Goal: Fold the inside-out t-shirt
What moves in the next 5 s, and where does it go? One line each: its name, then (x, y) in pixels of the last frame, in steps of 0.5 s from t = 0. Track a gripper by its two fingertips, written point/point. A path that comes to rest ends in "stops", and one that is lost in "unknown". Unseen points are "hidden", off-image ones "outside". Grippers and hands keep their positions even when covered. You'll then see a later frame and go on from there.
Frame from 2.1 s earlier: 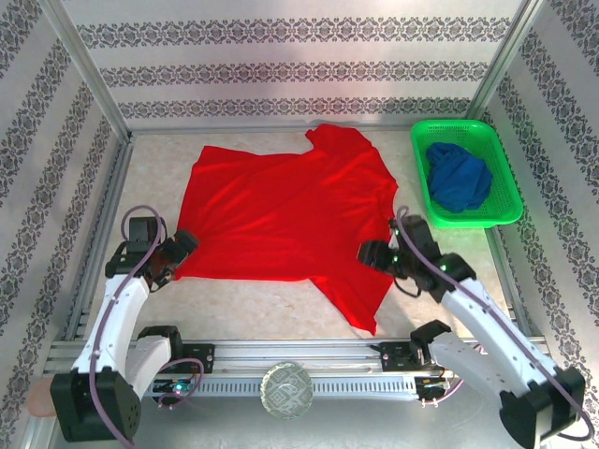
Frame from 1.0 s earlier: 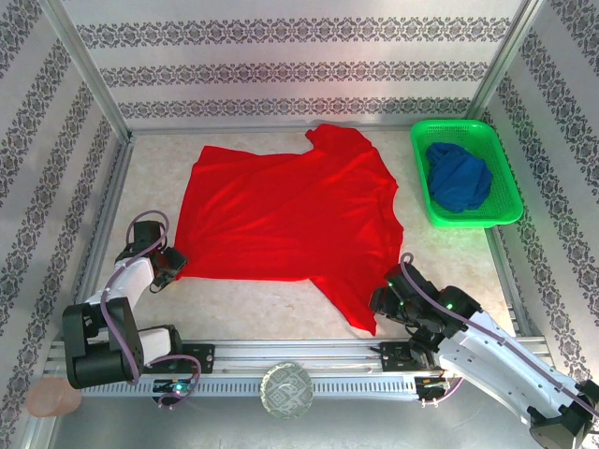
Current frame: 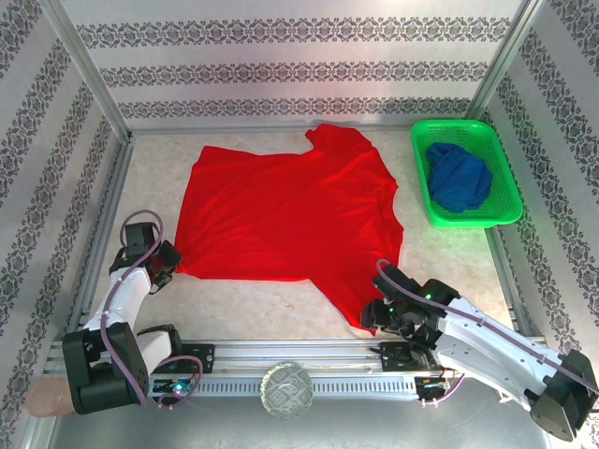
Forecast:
red t-shirt: (299, 217) (299, 215) (296, 208) (295, 201) (295, 196) (296, 195) (296, 195) (295, 195) (288, 212) (284, 219) (284, 219)
robot's left gripper: (174, 261)/(174, 261) (176, 257)/(176, 257) (168, 232)/(168, 232) (174, 219)/(174, 218) (181, 201)/(181, 201) (183, 191)/(193, 175) (210, 198)/(223, 183) (210, 220)/(224, 205) (197, 247)/(213, 231) (193, 227)/(211, 209) (193, 223)/(211, 205)
robot's right gripper: (366, 323)/(384, 327) (366, 321)/(367, 321) (372, 263)/(372, 263) (375, 223)/(375, 223) (374, 200)/(374, 200) (374, 183)/(385, 194) (375, 231)/(391, 242) (382, 249)/(382, 249) (388, 255)/(398, 264) (348, 248)/(362, 251) (335, 255)/(346, 256)

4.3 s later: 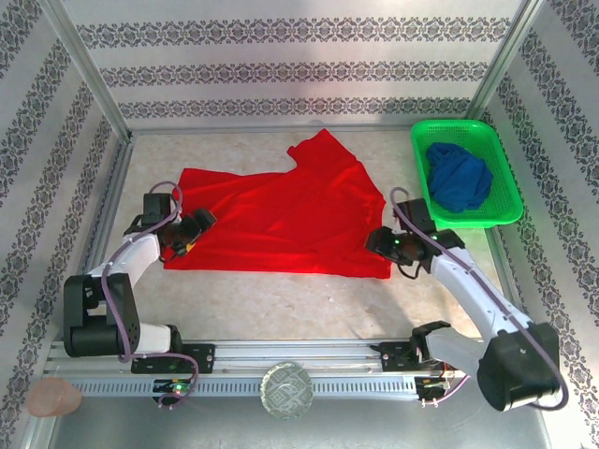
red t-shirt: (284, 219) (284, 219) (284, 219) (284, 219) (284, 219) (284, 219) (284, 219) (284, 219) (284, 219) (284, 220) (290, 236)
robot's left gripper: (195, 241)/(213, 223) (193, 223)/(211, 205) (195, 224)/(212, 206) (196, 225)/(214, 206) (198, 227)/(216, 208) (197, 214)/(215, 195) (198, 219)/(216, 200) (190, 207)/(210, 187) (169, 188)/(192, 171) (196, 227)/(215, 207) (197, 240)/(215, 220)
robot's right gripper: (371, 244)/(384, 250) (338, 257)/(350, 259) (340, 257)/(340, 257) (320, 219)/(325, 220) (350, 196)/(363, 201) (357, 223)/(363, 226) (355, 207)/(355, 207) (348, 181)/(360, 189) (337, 143)/(350, 149) (334, 194)/(348, 201) (346, 209)/(358, 219)

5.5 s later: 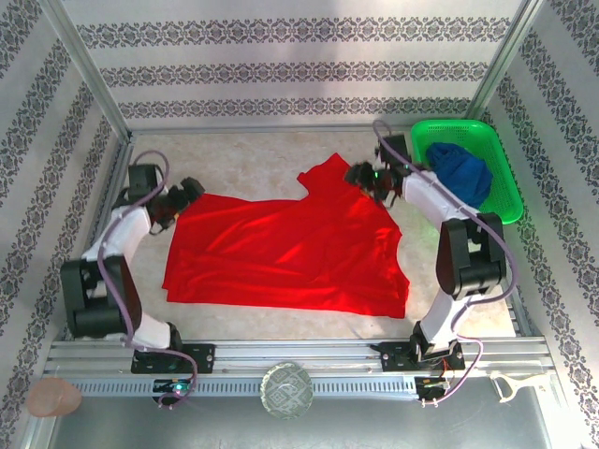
red t-shirt: (294, 249) (294, 249) (294, 249) (294, 249) (294, 249) (294, 248) (295, 245) (293, 244) (290, 250) (288, 257) (288, 259)
robot's left gripper: (179, 214)/(200, 193) (181, 204)/(200, 193) (189, 200)/(194, 197) (197, 192)/(197, 192) (199, 191)/(199, 191) (199, 192)/(200, 192) (194, 186)/(194, 186) (186, 185)/(186, 185) (175, 201)/(175, 201) (174, 205)/(174, 205) (176, 220)/(176, 220)
robot's right gripper: (349, 181)/(362, 190) (339, 151)/(354, 155) (336, 152)/(351, 157) (333, 155)/(349, 160) (330, 155)/(343, 160) (336, 160)/(337, 160) (345, 132)/(345, 133) (354, 155)/(355, 155) (365, 187)/(365, 188) (376, 221)/(376, 221) (383, 252)/(383, 252)

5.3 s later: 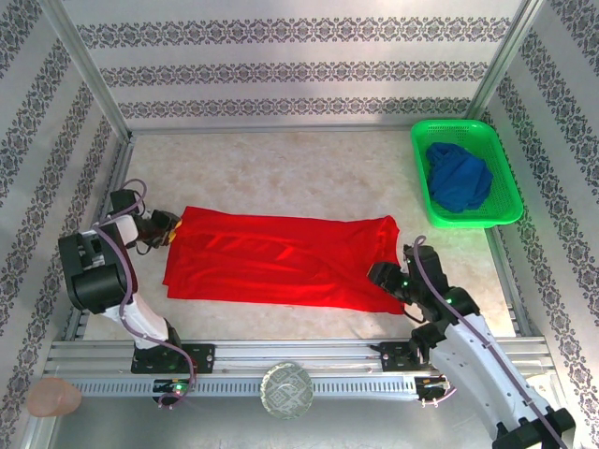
robot's left gripper: (175, 232)/(179, 224) (174, 210)/(184, 195) (199, 222)/(211, 207) (199, 221)/(211, 207) (199, 219)/(211, 206) (199, 216)/(210, 202) stops
robot's right gripper: (372, 271)/(383, 279) (354, 244)/(370, 249) (337, 242)/(349, 244) (339, 238)/(339, 238) (323, 285)/(333, 285) (349, 263)/(364, 267) (333, 270)/(349, 272) (334, 266)/(347, 269) (329, 266)/(341, 270) (325, 279)/(337, 282) (324, 275)/(325, 275)

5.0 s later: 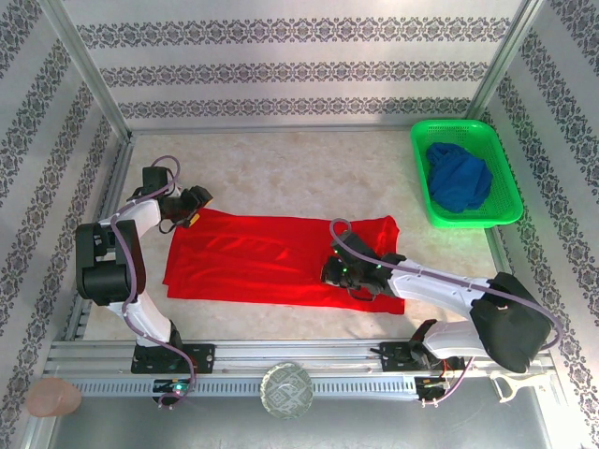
red t-shirt: (288, 261) (288, 263) (287, 264) (289, 263) (297, 260) (297, 260) (297, 260) (296, 259) (297, 257) (311, 255) (294, 254)
robot's left gripper: (199, 214)/(211, 200) (199, 215)/(211, 200) (199, 211)/(211, 197) (202, 213)/(213, 199) (200, 212)/(212, 197) (206, 218)/(218, 203) (210, 218)/(221, 203) (211, 215)/(223, 200) (208, 215)/(222, 201) (215, 229)/(229, 216) (215, 230)/(229, 217)
robot's right gripper: (324, 275)/(325, 275) (311, 286)/(312, 286) (310, 275)/(319, 278) (358, 244)/(363, 247) (370, 225)/(377, 232) (396, 239)/(415, 257) (382, 241)/(400, 256) (369, 254)/(380, 261) (380, 253)/(381, 253) (393, 244)/(394, 244) (363, 237)/(364, 237)

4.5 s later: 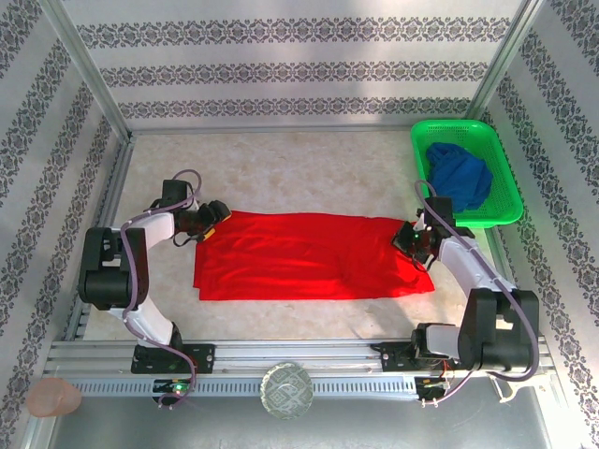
red t-shirt: (311, 255) (294, 254) (268, 254) (258, 253) stops
robot's left gripper: (215, 229)/(229, 216) (215, 230)/(229, 217) (219, 226)/(232, 214) (220, 225)/(233, 212) (221, 223)/(234, 210) (199, 192)/(218, 174) (194, 192)/(215, 175) (195, 191)/(215, 173) (193, 189)/(213, 171) (250, 209)/(278, 211) (257, 233)/(272, 237)
robot's right gripper: (394, 244)/(394, 244) (364, 237)/(365, 238) (296, 235)/(297, 235) (255, 232)/(256, 232) (223, 227)/(240, 229) (264, 243)/(286, 244) (273, 256)/(286, 257) (237, 253)/(237, 253) (211, 261)/(228, 259) (314, 216)/(328, 224) (314, 220)/(327, 229)

